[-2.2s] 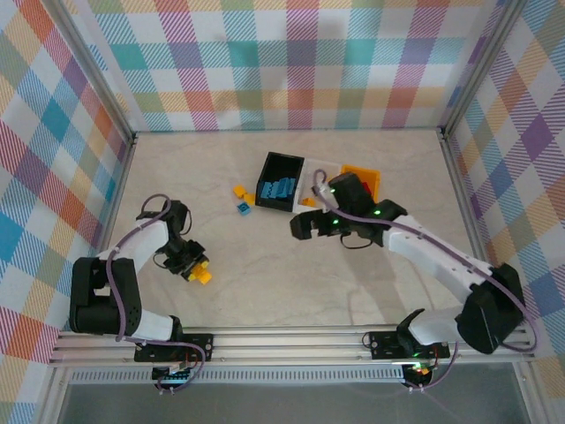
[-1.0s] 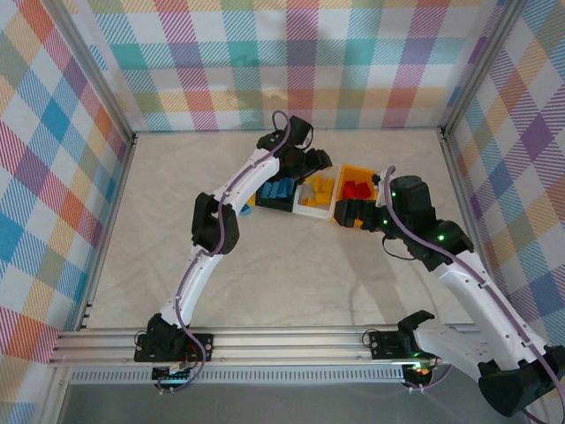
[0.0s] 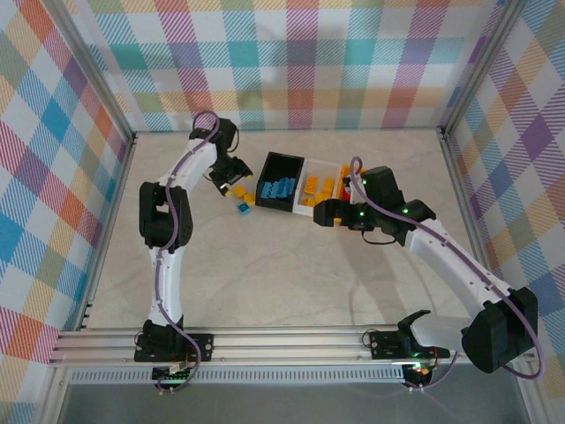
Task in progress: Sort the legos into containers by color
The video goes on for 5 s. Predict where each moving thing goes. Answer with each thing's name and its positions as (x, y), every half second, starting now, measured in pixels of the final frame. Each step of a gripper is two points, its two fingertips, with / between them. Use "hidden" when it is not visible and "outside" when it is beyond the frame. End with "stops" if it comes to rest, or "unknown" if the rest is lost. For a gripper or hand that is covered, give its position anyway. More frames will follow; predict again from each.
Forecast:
yellow lego brick: (239, 191) (239, 191) (239, 191) (239, 191) (241, 186) (276, 167) (314, 168) (318, 189) (317, 194) stops
robot's left gripper: (231, 191)/(245, 180) (233, 189)/(247, 179) (233, 195)/(245, 186) (234, 195)/(242, 190) (235, 195)/(242, 190) (254, 154)/(261, 147) (325, 174)/(332, 168) (320, 181)/(333, 172) (304, 181)/(319, 175) (235, 211)/(253, 210) (234, 219)/(251, 219)
robot's right gripper: (315, 215)/(340, 218) (317, 218)/(341, 221) (318, 219)/(342, 223) (318, 219)/(343, 223) (320, 220)/(344, 224) (322, 217)/(348, 220) (328, 218)/(354, 221) (331, 221)/(356, 224) (329, 221)/(355, 225) (318, 222)/(342, 226) (312, 214)/(336, 218)

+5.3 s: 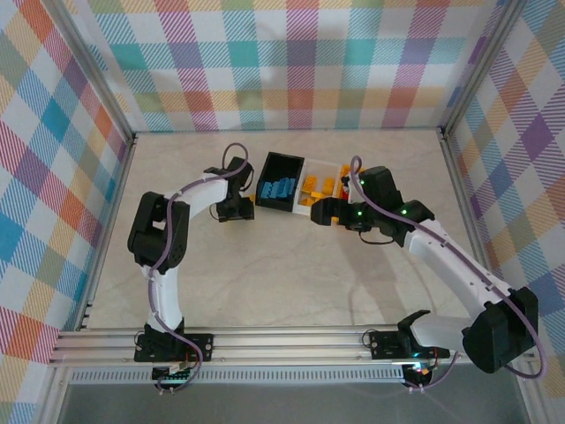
blue lego brick: hidden hidden hidden (243, 207) (242, 209) (241, 211) (239, 213) (239, 208) (253, 187) (273, 170) (275, 180)
robot's left gripper: (231, 219)/(247, 218) (235, 212)/(250, 210) (234, 204)/(251, 203) (236, 203)/(249, 202) (233, 206)/(245, 205) (228, 205)/(245, 203) (230, 217)/(246, 215) (234, 214)/(243, 213) (247, 179)/(256, 177) (270, 174)/(281, 171) (249, 173)/(270, 169)
robot's right gripper: (312, 214)/(336, 218) (307, 213)/(332, 217) (305, 215)/(329, 218) (298, 218)/(323, 220) (292, 221)/(318, 223) (297, 223)/(322, 224) (297, 224)/(323, 224) (297, 224)/(323, 224) (301, 225)/(328, 226) (307, 224)/(333, 224) (303, 228)/(330, 229)

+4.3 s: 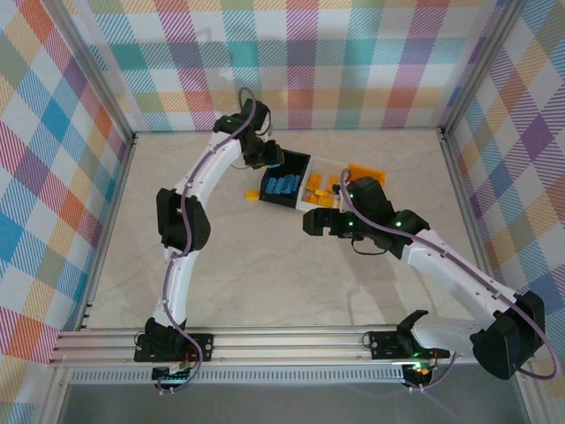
yellow lego brick: (252, 194) (252, 194) (252, 194) (252, 194) (252, 194) (252, 194) (252, 194) (245, 199) (243, 200) (258, 196) (274, 193)
blue lego brick: (273, 163) (275, 180) (275, 180) (275, 180) (276, 180) (277, 181) (277, 181) (277, 181) (277, 181) hidden hidden
robot's left gripper: (268, 164)/(278, 162) (265, 172)/(282, 168) (224, 174)/(246, 167) (232, 190)/(253, 185) (237, 193)/(257, 188) (239, 194)/(259, 189) (238, 195)/(258, 192) (238, 196)/(252, 195) (237, 200)/(252, 199) (238, 209)/(249, 207) (236, 207)/(247, 202)

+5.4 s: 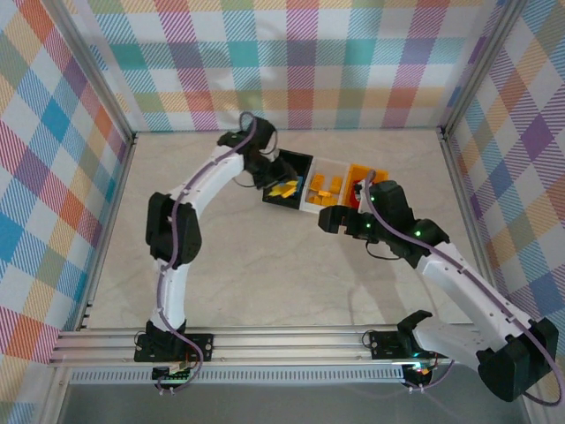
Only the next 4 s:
yellow lego brick: (286, 190) (306, 190) (322, 190) stops
robot's left gripper: (282, 191)/(293, 184) (309, 182)/(323, 172) (303, 181)/(328, 167) (261, 167)/(293, 159) (194, 217)/(229, 218) (161, 214)/(195, 206) (169, 212)/(200, 207) (183, 211)/(213, 210) (176, 214)/(206, 210)
robot's right gripper: (320, 218)/(346, 222) (328, 224)/(354, 228) (326, 224)/(353, 228) (319, 212)/(345, 213) (374, 185)/(402, 190) (373, 208)/(399, 210) (368, 205)/(395, 203) stops

